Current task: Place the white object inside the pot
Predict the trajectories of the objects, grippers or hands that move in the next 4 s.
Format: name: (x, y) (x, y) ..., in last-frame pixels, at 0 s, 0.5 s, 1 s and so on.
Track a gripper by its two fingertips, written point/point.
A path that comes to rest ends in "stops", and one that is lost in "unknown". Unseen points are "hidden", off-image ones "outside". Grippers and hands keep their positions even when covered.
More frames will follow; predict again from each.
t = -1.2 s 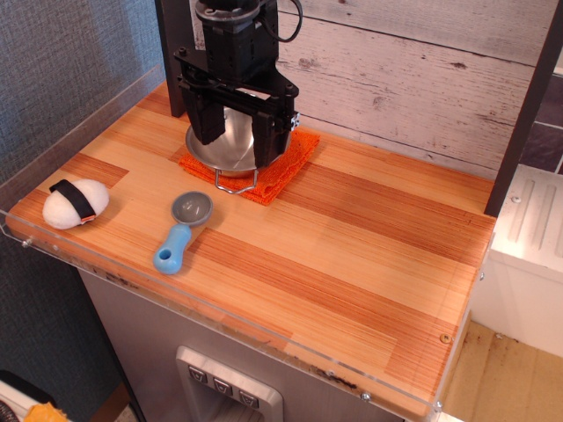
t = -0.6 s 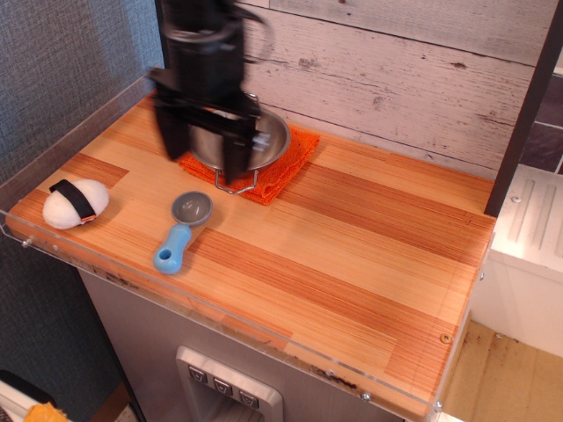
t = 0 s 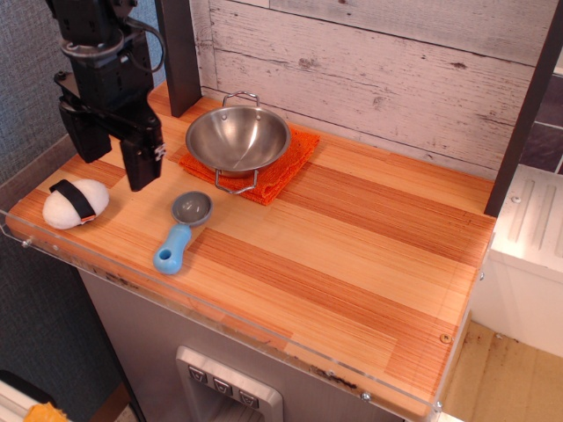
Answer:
white sushi toy with black band: (76, 203) (76, 203) (77, 204) (79, 204) (101, 179) (153, 123) (238, 109) (236, 132) (239, 150)
black robot gripper: (94, 160)/(142, 188) (72, 164)/(110, 198) (57, 190)/(100, 219) (43, 216)/(91, 239) (67, 201)/(105, 216) (127, 147)/(162, 155) (217, 133)/(251, 137) (203, 131)/(250, 139) (190, 113)/(249, 124)

